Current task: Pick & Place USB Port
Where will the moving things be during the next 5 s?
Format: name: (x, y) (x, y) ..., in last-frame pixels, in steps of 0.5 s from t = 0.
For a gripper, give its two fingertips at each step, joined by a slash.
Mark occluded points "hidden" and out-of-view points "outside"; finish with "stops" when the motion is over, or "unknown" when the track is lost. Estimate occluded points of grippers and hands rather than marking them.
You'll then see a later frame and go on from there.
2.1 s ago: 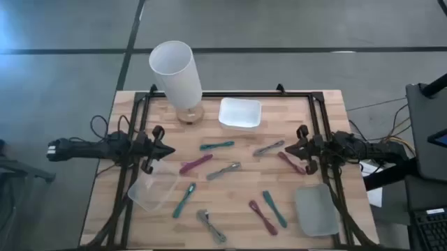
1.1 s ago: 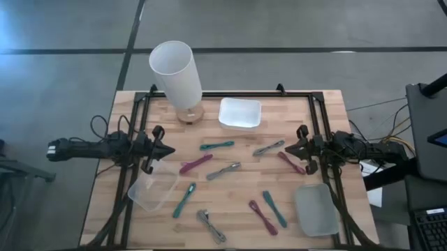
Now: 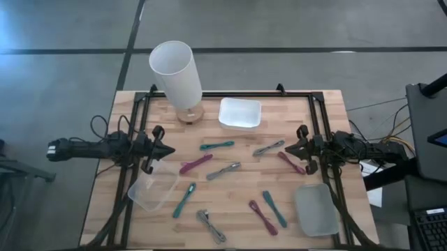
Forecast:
robot's left gripper: (177, 152)/(177, 152) (177, 152)/(177, 152) (177, 152)/(177, 152) (177, 151)/(177, 151) (177, 151)/(177, 151) (177, 144)/(177, 145) (176, 135)/(176, 143) (181, 132)/(181, 141) (189, 137)/(189, 144) stops
robot's right gripper: (285, 151)/(285, 150) (285, 151)/(285, 150) (285, 151)/(285, 150) (285, 151)/(285, 150) (285, 151)/(285, 150) (290, 141)/(290, 140) (283, 140)/(283, 136) (273, 144)/(273, 136) (267, 156)/(267, 150) (266, 154)/(267, 148) (263, 149)/(263, 145)

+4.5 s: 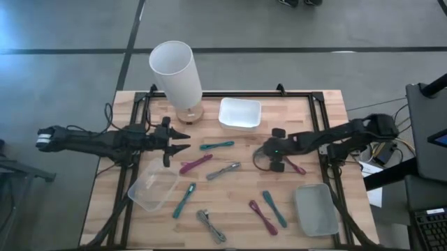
gray USB cable: (269, 148) hidden hidden (270, 159) hidden hidden hidden hidden (311, 210) stops
robot's left gripper: (189, 136)/(190, 144) (190, 137)/(191, 145) (191, 137)/(191, 145) (192, 138)/(192, 146) (192, 138)/(192, 146) (192, 138)/(192, 146) (192, 138)/(192, 146) (192, 138)/(192, 146) (192, 138)/(192, 146) (193, 137)/(193, 145) (199, 139)/(199, 146)
robot's right gripper: (266, 154)/(267, 148) (263, 149)/(263, 145) (260, 146)/(260, 146) (263, 153)/(263, 153) (283, 182)/(283, 182) (304, 202)/(304, 202) (314, 211)/(314, 211) (311, 204)/(311, 204) (310, 210)/(314, 207) (294, 197)/(296, 192) (272, 179)/(274, 173)

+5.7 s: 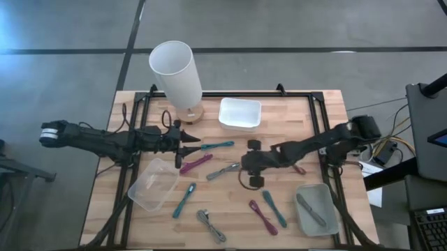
gray USB cable: (223, 171) (221, 169) (222, 167) (238, 165) (261, 171) (282, 185) (297, 190) (311, 195) (312, 199) stops
robot's right gripper: (241, 169)/(240, 163) (226, 170)/(226, 164) (228, 168)/(228, 167) (246, 165)/(246, 165) (270, 174)/(270, 174) (294, 201)/(295, 201) (316, 218)/(317, 218) (325, 201)/(325, 201) (318, 207)/(319, 207) (310, 216)/(315, 213) (311, 207)/(317, 203)

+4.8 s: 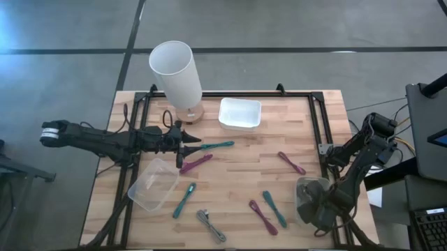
teal USB cable: (217, 145) (217, 145) (217, 145) (217, 145) (217, 145) (216, 145) (216, 144) (216, 142) (210, 154) (185, 169) (168, 176)
robot's left gripper: (200, 139)/(201, 147) (200, 139)/(201, 147) (202, 152)/(200, 160) (211, 159)/(209, 168) (213, 151)/(214, 159) (214, 144)/(216, 151) (215, 140)/(217, 146) (217, 142)/(217, 143) (209, 153)/(209, 154) (182, 173)/(182, 174) (156, 183)/(157, 184)
robot's right gripper: (313, 209)/(319, 206) (301, 204)/(307, 201) (275, 182)/(278, 177) (270, 167)/(272, 161) (255, 169)/(255, 163) (252, 169)/(253, 163) stops

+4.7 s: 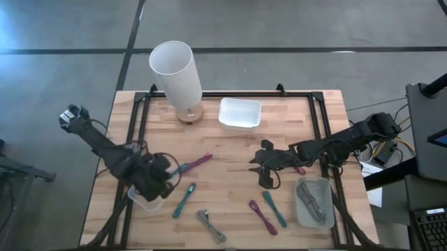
teal USB cable: (173, 174) (164, 177) (159, 181) (161, 184) (160, 185) (159, 187) stops
robot's left gripper: (170, 177)/(170, 177) (154, 183)/(155, 184) (159, 187)/(160, 188) (158, 186)/(162, 190) (175, 189)/(177, 194) (186, 196)/(189, 203) (186, 198)/(190, 205) (181, 200)/(186, 207) (180, 196)/(185, 203) (182, 197)/(187, 203) (182, 198)/(184, 201)

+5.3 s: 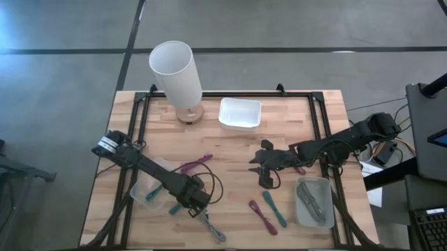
teal USB cable: (184, 202) (167, 186) (156, 183) (156, 184) (156, 185) (154, 184) stops
purple USB cable: (292, 163) (292, 163) (292, 163) (292, 163) (292, 163) (292, 163) (292, 163) (290, 164) (288, 164) (286, 165) (267, 151)
robot's left gripper: (186, 200)/(187, 201) (178, 179)/(178, 179) (160, 180)/(160, 180) (161, 184)/(161, 184) (157, 181)/(160, 184) (162, 182)/(166, 185) (170, 178)/(173, 182) (179, 162)/(182, 167) stops
robot's right gripper: (249, 170)/(249, 164) (249, 169)/(249, 164) (249, 170)/(249, 164) (249, 170)/(249, 164) (250, 172)/(251, 166) (262, 170)/(264, 164) (283, 159)/(286, 154) (284, 160)/(287, 156) (282, 163)/(285, 159) (280, 161)/(281, 161) (262, 150)/(262, 150)

